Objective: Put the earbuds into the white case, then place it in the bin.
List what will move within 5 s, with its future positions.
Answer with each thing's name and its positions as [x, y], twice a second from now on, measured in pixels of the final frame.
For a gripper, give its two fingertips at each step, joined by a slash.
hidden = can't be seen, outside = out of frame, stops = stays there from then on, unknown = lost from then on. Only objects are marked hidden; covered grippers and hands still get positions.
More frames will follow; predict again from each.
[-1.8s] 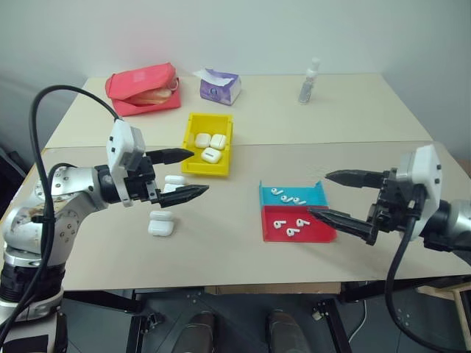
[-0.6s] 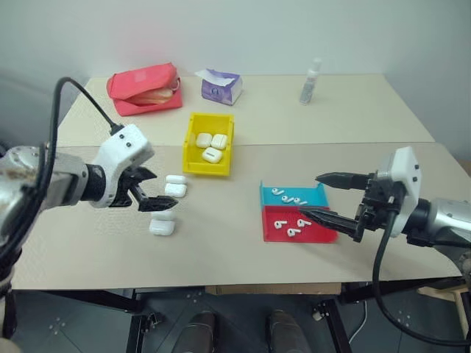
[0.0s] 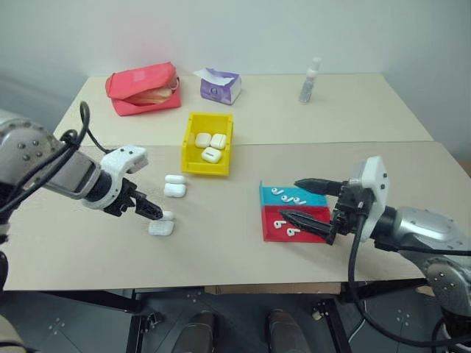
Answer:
white earbud case: [161, 224] [161, 224] [161, 224] [161, 224] [159, 221] [164, 167] [195, 112] [239, 118] [233, 167] [223, 199] [217, 207]
left gripper: [163, 216]/[140, 202] [169, 229]/[141, 219] [171, 231]/[143, 224] [171, 231]/[146, 227] [170, 228]/[147, 224] [179, 175]/[155, 169] [214, 126]/[195, 110] [256, 142]/[252, 110] [243, 191]/[245, 157] [227, 219]/[229, 190] [220, 225]/[223, 196]
right gripper: [278, 211]/[294, 183] [273, 215]/[291, 186] [273, 223]/[288, 188] [273, 227]/[287, 190] [273, 229]/[287, 192] [275, 223]/[288, 187] [281, 215]/[295, 178] [288, 213]/[303, 175] [286, 218]/[300, 179] [281, 223]/[294, 183] [279, 227]/[292, 187]

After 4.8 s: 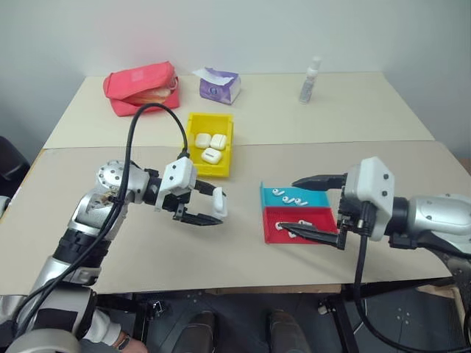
white earbud case: [219, 204] [214, 212] [209, 221] [208, 225] [207, 225] [207, 226] [207, 226] [207, 225] [215, 201] [237, 162] [257, 146]
left gripper: [223, 222]/[225, 194] [215, 230]/[219, 200] [206, 237]/[213, 206] [205, 242]/[210, 208] [205, 244]/[204, 209] [205, 245]/[202, 210] [205, 245]/[200, 211] [205, 242]/[200, 212] [216, 218]/[211, 192] [243, 184]/[236, 156] [267, 175]/[258, 145]
right gripper: [278, 224]/[291, 184] [280, 232]/[292, 192] [281, 240]/[293, 200] [281, 243]/[293, 204] [280, 242]/[292, 203] [279, 242]/[293, 203] [279, 242]/[293, 204] [279, 243]/[293, 205] [286, 243]/[299, 205] [300, 240]/[311, 202] [309, 235]/[320, 198]

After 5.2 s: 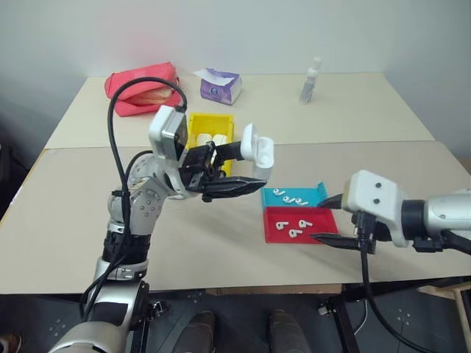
white earbud case: [258, 152] [266, 192] [264, 190] [260, 186] [257, 185] [256, 183] [264, 176] [276, 169] [280, 166] stops
white earbud: [302, 223] [302, 223] [302, 223] [302, 223] [303, 223] [306, 216] [322, 167] [321, 125] [303, 133] [290, 146] [288, 148]
left gripper: [267, 182]/[259, 149] [270, 221]/[266, 180] [270, 218]/[265, 179] [267, 216]/[262, 175] [264, 216]/[259, 174] [264, 214]/[258, 173] [271, 209]/[264, 167] [282, 202]/[274, 160] [286, 198]/[278, 158] stops
right gripper: [310, 235]/[317, 205] [306, 234]/[310, 213] [303, 231]/[308, 215] [301, 230]/[306, 217] [301, 230]/[304, 219] [305, 221]/[307, 213] [316, 171]/[323, 162] [311, 126]/[326, 117] [293, 136]/[307, 125] [285, 152]/[297, 133] [287, 154]/[300, 130]

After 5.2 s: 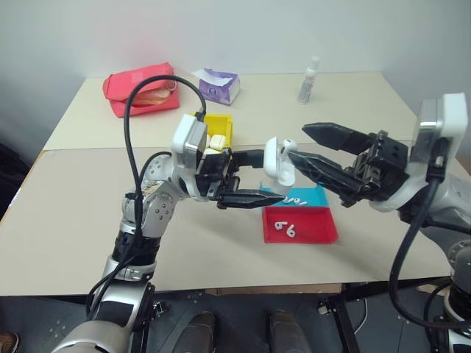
white earbud case: [280, 166] [278, 159] [278, 157] stops
white earbud: [288, 148] [284, 141] stops
left gripper: [286, 197]/[279, 159] [284, 190]/[277, 151] [285, 188]/[278, 149] stops
right gripper: [288, 153]/[302, 128] [308, 137]/[312, 132] [297, 134]/[300, 131] [293, 139]/[296, 135] [291, 142]/[294, 138] [292, 143]/[295, 138] [288, 149]/[291, 145] [297, 149]/[300, 145] [298, 132]/[300, 128] [294, 134]/[296, 131] [292, 136]/[294, 133]

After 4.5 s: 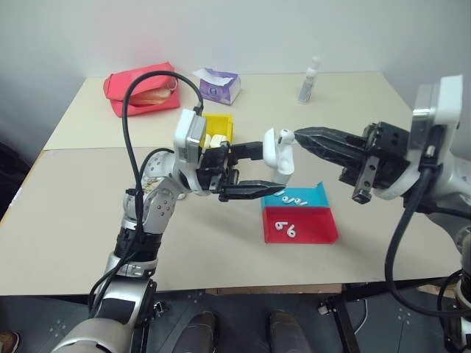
white earbud case: [279, 156] [278, 155] [278, 154] [276, 152] [269, 147] [261, 142] [258, 139] [255, 140] [252, 138] [252, 136] [257, 131]
white earbud: [285, 138] [284, 141] [283, 143] [281, 143] [272, 137] [263, 132] [260, 128] [255, 129] [253, 127] [252, 126] [258, 121]
white earbud: [299, 201] [299, 201] [299, 201] [299, 201] [299, 201] [299, 201] [299, 201] [299, 201] [295, 200] [294, 199] [299, 164]
left gripper: [286, 186]/[278, 149] [286, 185]/[278, 148] [285, 184]/[278, 148] [284, 182]/[276, 146] [278, 175]/[267, 142] [272, 168]/[258, 138] [270, 165]/[255, 135] [266, 165]/[251, 136] [265, 163]/[249, 135] [265, 161]/[248, 133] [270, 157]/[254, 128]
right gripper: [294, 134]/[296, 131] [292, 136]/[294, 133] [290, 138]/[292, 135] [289, 144]/[292, 138] [290, 163]/[293, 150] [291, 183]/[294, 162] [295, 193]/[296, 177] [294, 201]/[291, 188] [294, 202]/[291, 192] [293, 202]/[291, 194] [296, 168]/[299, 159]

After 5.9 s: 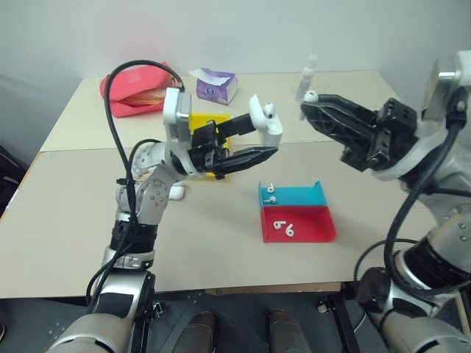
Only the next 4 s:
white earbud case: [266, 122] [272, 126] [274, 128] [275, 131] [285, 155] [282, 154] [261, 140] [236, 146] [218, 154]
white earbud: [269, 111] [275, 115] [277, 118] [279, 121] [289, 147] hidden hidden hidden hidden
white earbud: [308, 101] [296, 109] [289, 122] [283, 136] [292, 163] hidden hidden hidden hidden
left gripper: [279, 149]/[265, 120] [283, 153]/[270, 123] [284, 156]/[272, 126] [284, 160]/[274, 128] [290, 181]/[283, 150] [286, 175]/[280, 147] [267, 148]/[252, 126] [242, 132]/[219, 118] [218, 121]/[191, 110]
right gripper: [300, 107]/[312, 96] [292, 114]/[304, 103] [292, 129]/[301, 116] [292, 143]/[299, 129] [268, 140]/[270, 136] [281, 142]/[283, 139] [289, 140]/[291, 137] [291, 160]/[293, 157] [294, 179]/[296, 176]

